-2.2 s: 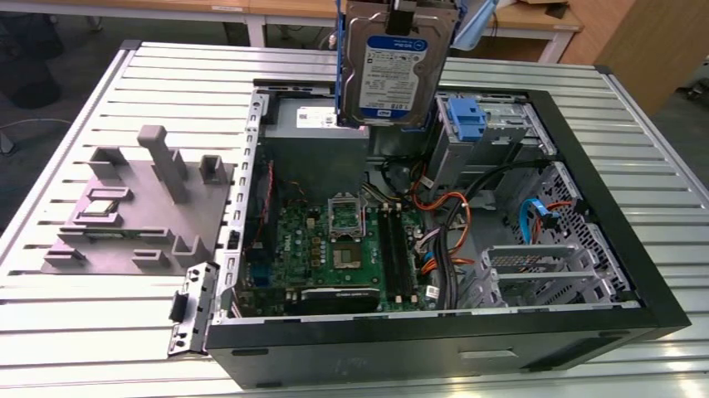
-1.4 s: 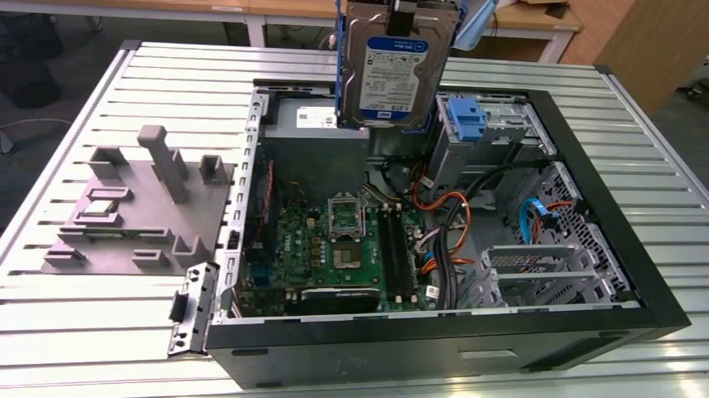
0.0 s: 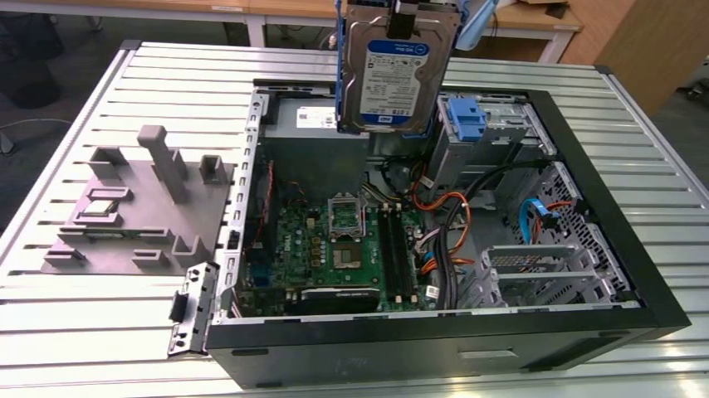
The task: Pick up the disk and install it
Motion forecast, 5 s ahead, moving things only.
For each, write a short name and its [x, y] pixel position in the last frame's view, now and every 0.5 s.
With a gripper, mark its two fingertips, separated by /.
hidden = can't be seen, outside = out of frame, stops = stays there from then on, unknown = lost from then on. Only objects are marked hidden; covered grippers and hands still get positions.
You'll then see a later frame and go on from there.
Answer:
hard disk in blue caddy: [394, 67] [394, 67] [394, 68] [395, 70] [395, 70] [396, 72] [396, 75] [397, 77] [398, 80] [399, 82] [400, 86]
black two-finger gripper: [399, 39]/[398, 29] [399, 39]/[398, 29] [399, 39]/[398, 29] [399, 40]/[398, 30] [400, 41]/[399, 31] [400, 42]/[399, 32] [401, 45]/[400, 35] [402, 47]/[400, 37] [402, 50]/[401, 40] [402, 53]/[401, 43] [403, 57]/[402, 46]

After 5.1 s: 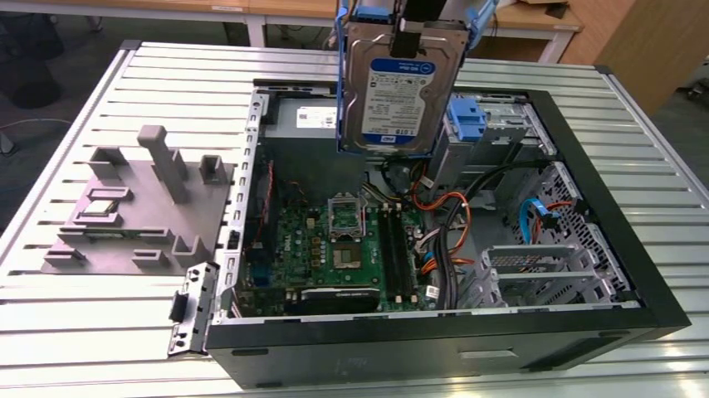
hard disk in blue caddy: [400, 86] [401, 91] [402, 97] [403, 103] [404, 110] [406, 116] [407, 121] stops
black two-finger gripper: [403, 57]/[402, 46] [405, 62]/[404, 51] [406, 68]/[405, 57] [408, 75]/[406, 64] [410, 83]/[408, 71] [411, 90]/[409, 77] [413, 95]/[410, 83] stops

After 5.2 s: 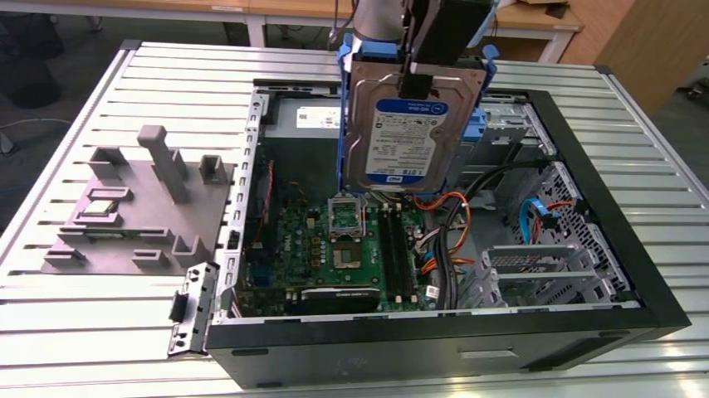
hard disk in blue caddy: [408, 123] [417, 123] [426, 125] [434, 128] [440, 135] [444, 142] [447, 149] [450, 157] [453, 166] [455, 174] [458, 182]
black two-finger gripper: [413, 97]/[411, 85] [425, 98]/[422, 86] [436, 100]/[433, 88] [445, 103]/[442, 91] [451, 110]/[448, 97] [455, 118]/[452, 104] [459, 127]/[456, 113] [463, 136]/[460, 121] [467, 146]/[463, 130] [471, 155]/[467, 139] [475, 164]/[471, 148]

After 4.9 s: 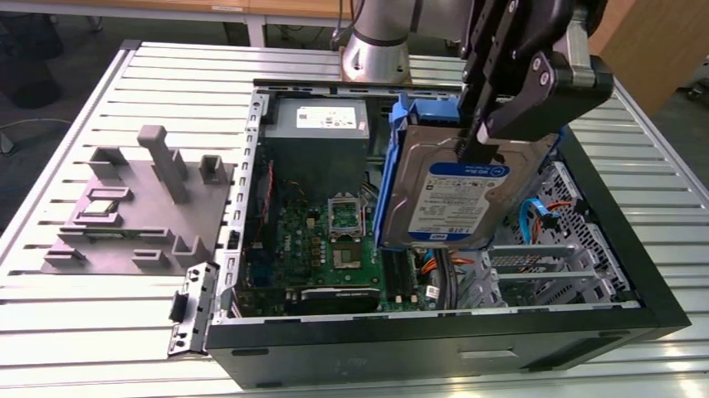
hard disk in blue caddy: [458, 180] [461, 187] [471, 189] [483, 190] [496, 191] [508, 191] [511, 191] [512, 191] [516, 191] stops
black two-finger gripper: [474, 163]/[470, 146] [479, 170]/[475, 153] [490, 173]/[485, 157] [505, 175]/[500, 158] [520, 176]/[513, 159] [534, 177]/[527, 160] [537, 177]/[530, 160] [539, 177]/[531, 160] [542, 177]/[534, 160] [545, 178]/[538, 161] [548, 178]/[540, 161]

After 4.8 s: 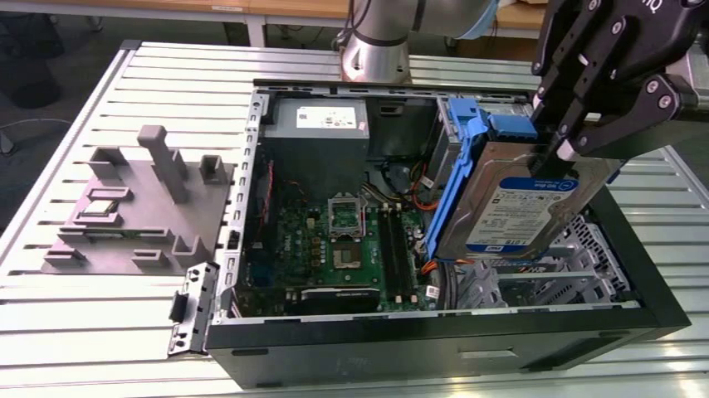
hard disk in blue caddy: [521, 191] [522, 191] [525, 191] [527, 191] [527, 191] [536, 192] [548, 192] [559, 192] [573, 193] [581, 194] [585, 195]
black two-finger gripper: [547, 178]/[539, 161] [549, 178]/[541, 161] [553, 178]/[545, 161] [556, 178]/[547, 161] [556, 178]/[547, 161] [567, 178]/[557, 162] [580, 179]/[570, 162] [593, 179]/[582, 162] [607, 180]/[596, 164] [618, 181]/[606, 164] [622, 183]/[610, 166]

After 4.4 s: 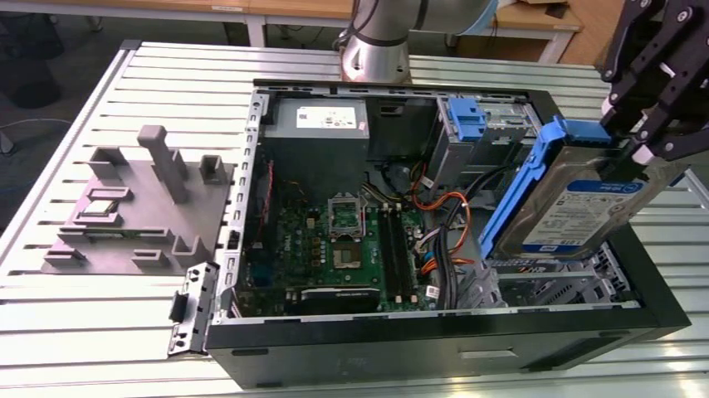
hard disk in blue caddy: [580, 193] [584, 195] [587, 197] [591, 199] [591, 200] [590, 202] [589, 204] [588, 206] stops
black two-finger gripper: [617, 180]/[605, 164] [621, 182]/[609, 166] [625, 185]/[613, 168] [629, 187]/[616, 171] [628, 190]/[616, 173] [627, 192]/[615, 175] [625, 194]/[613, 178] [624, 196]/[611, 179] [623, 198]/[611, 181] stops

